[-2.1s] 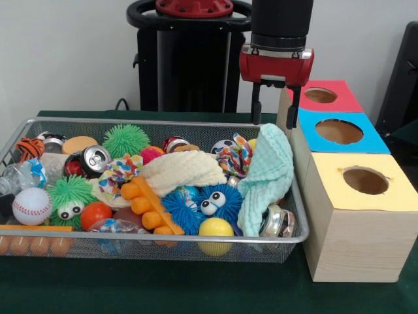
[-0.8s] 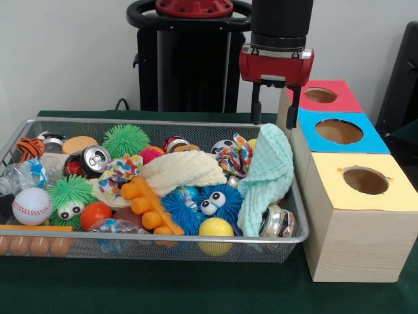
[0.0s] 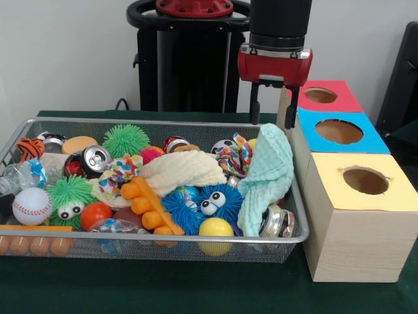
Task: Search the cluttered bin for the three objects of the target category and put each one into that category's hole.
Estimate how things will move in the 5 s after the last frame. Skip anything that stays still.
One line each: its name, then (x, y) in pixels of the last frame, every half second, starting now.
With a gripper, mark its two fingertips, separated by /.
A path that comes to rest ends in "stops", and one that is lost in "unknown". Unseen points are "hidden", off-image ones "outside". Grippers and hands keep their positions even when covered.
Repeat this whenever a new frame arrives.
gripper: (280, 126)/(254, 123) (280, 128)/(254, 125) (267, 127)/(243, 124) (263, 124)/(240, 121) (256, 121)/(233, 118) (256, 124)/(233, 121) (256, 125)/(234, 122) (255, 124)/(233, 121) (255, 126)/(234, 123) (253, 128)/(232, 125) (245, 129)/(225, 126)

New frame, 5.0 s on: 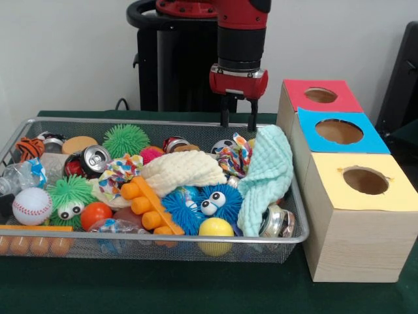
gripper: (245, 129)/(225, 126) (242, 127)/(223, 123) (240, 129)/(220, 126) (240, 133)/(221, 130) (241, 136)/(222, 133) (241, 138)/(222, 135) (235, 137)/(216, 134) (227, 137)/(208, 134) (218, 137)/(199, 134) (208, 136)/(190, 133) (208, 136)/(189, 132)

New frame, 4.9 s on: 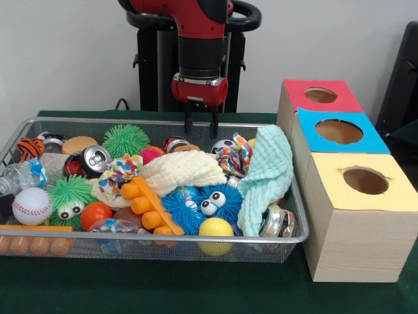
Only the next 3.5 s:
gripper: (208, 136)/(190, 132) (207, 135)/(189, 132) (208, 135)/(189, 132) (208, 135)/(190, 132) (207, 135)/(188, 132) (206, 134)/(187, 131) (211, 125)/(192, 122) (202, 113)/(182, 109)

